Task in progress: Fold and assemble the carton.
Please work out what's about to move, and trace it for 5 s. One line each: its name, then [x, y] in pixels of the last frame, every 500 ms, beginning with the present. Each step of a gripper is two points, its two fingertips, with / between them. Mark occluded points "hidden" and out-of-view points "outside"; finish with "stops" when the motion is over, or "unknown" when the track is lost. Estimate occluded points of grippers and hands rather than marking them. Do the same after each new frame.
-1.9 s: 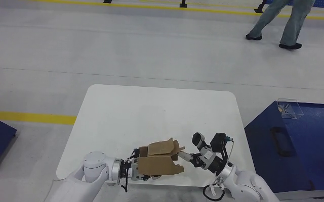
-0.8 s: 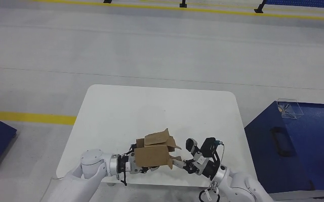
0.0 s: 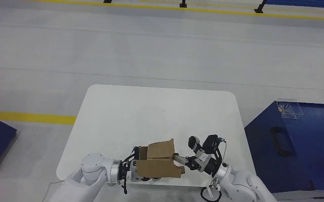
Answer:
brown cardboard carton: [158, 160] [157, 158] [156, 156] [153, 151] [154, 151] [156, 155] [158, 158] [157, 156] [155, 152] stops
robot's left gripper: [165, 171]/[165, 171] [165, 170]/[165, 170] [163, 165]/[163, 165] [158, 155]/[158, 155] [161, 158]/[161, 158] [162, 162]/[162, 162] [165, 168]/[165, 168] [163, 161]/[163, 160] [162, 158]/[162, 158] [162, 158]/[162, 158] [163, 160]/[163, 160]
robot's right gripper: [173, 158]/[189, 139] [169, 159]/[185, 140] [172, 157]/[188, 138] [180, 157]/[196, 138] [172, 156]/[188, 138] [176, 153]/[192, 135] [166, 157]/[183, 138] [170, 154]/[185, 136] [170, 155]/[186, 137] [173, 145]/[192, 129] [171, 142]/[196, 126]

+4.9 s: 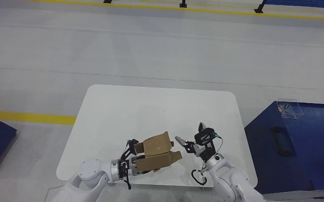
brown cardboard carton: [155, 153] [153, 151] [151, 149] [153, 151] [154, 152] [155, 153] [155, 154] [155, 153] [156, 149] [155, 146] [152, 143]
robot's left gripper: [163, 160]/[163, 160] [162, 158]/[162, 158] [160, 157]/[160, 156] [161, 156]/[161, 156] [164, 162]/[164, 162] [165, 162]/[165, 162] [164, 162]/[164, 161] [165, 162]/[165, 162] [164, 160]/[163, 160] [178, 149]/[177, 148] [162, 147]/[162, 147]
robot's right gripper: [175, 139]/[200, 124] [162, 152]/[187, 132] [177, 142]/[202, 128] [170, 154]/[188, 137] [173, 150]/[192, 133] [169, 154]/[188, 136] [175, 149]/[195, 134] [172, 149]/[191, 133] [219, 128]/[239, 124] stops

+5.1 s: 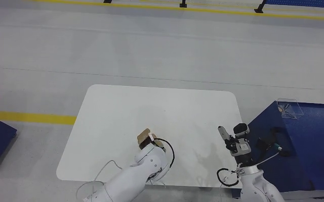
robot's left gripper: [159, 150]/[159, 150] [169, 152]/[159, 140] [164, 150]/[152, 120] [162, 151]/[150, 121] [128, 158]/[141, 133] [132, 160]/[150, 140] [139, 161]/[156, 140] [139, 148]/[148, 123] [146, 148]/[144, 125] [143, 144]/[137, 124] [142, 139]/[134, 120]
robot's right gripper: [219, 128]/[239, 124] [219, 128]/[239, 124] [219, 128]/[239, 124] [218, 128]/[239, 124] [168, 125]/[192, 116] [157, 137]/[179, 124] [160, 130]/[183, 119] [166, 126]/[189, 119] [161, 130]/[184, 120] [158, 133]/[181, 122] [157, 135]/[180, 123]

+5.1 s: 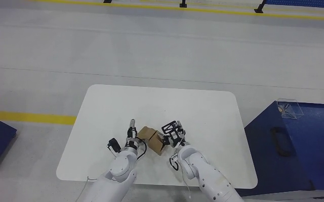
brown cardboard carton: [153, 140] [157, 140] [161, 142] [164, 143] [166, 144] [167, 144] [169, 143] stops
robot's left gripper: [141, 137]/[133, 119] [143, 131]/[133, 115] [149, 135]/[141, 118] [157, 142]/[151, 123] [151, 148]/[157, 129] [155, 150]/[162, 139] [161, 151]/[167, 139] [162, 150]/[167, 140] stops
robot's right gripper: [157, 135]/[179, 123] [156, 135]/[179, 123] [170, 126]/[195, 117] [176, 125]/[201, 118] [177, 127]/[202, 120] [175, 131]/[201, 123] [176, 130]/[202, 122] [173, 133]/[198, 123] [173, 131]/[197, 122] [172, 132]/[195, 123] [174, 130]/[198, 121]

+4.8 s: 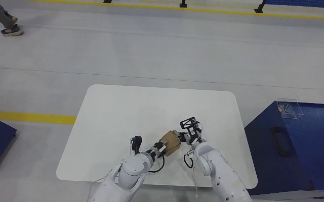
brown cardboard carton: [170, 143] [171, 142] [171, 143] [171, 143] [171, 143] [171, 143] [171, 143] [171, 143] [172, 141] [175, 138] [175, 137]
robot's left gripper: [162, 149]/[167, 139] [163, 148]/[167, 138] [163, 149]/[167, 139] [163, 150]/[168, 140] [163, 149]/[168, 139] [154, 138]/[164, 126] [153, 135]/[160, 124] [156, 136]/[178, 154] [159, 136]/[175, 149] [169, 139]/[169, 139] [157, 132]/[177, 145]
robot's right gripper: [172, 132]/[196, 123] [174, 132]/[197, 123] [173, 135]/[196, 124] [175, 133]/[197, 124] [173, 135]/[195, 125] [175, 131]/[198, 123] [178, 130]/[201, 123] [178, 130]/[201, 123] [179, 131]/[202, 125] [179, 131]/[202, 125] [183, 129]/[208, 124]

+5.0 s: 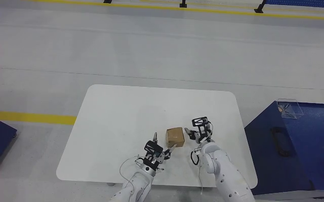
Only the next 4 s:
brown cardboard carton: [175, 137] [164, 139] [158, 141] [158, 142] [165, 143] [166, 149] stops
robot's left gripper: [157, 132]/[177, 145] [151, 134]/[176, 149] [143, 133]/[167, 147] [149, 136]/[163, 147] [153, 137]/[168, 142] [152, 152]/[166, 142] [153, 136]/[176, 144] [170, 147]/[170, 147] [169, 145]/[169, 145]
robot's right gripper: [183, 129]/[208, 124] [166, 129]/[186, 117] [158, 132]/[176, 116] [155, 133]/[174, 117] [170, 118]/[193, 109] [175, 120]/[198, 111] stops

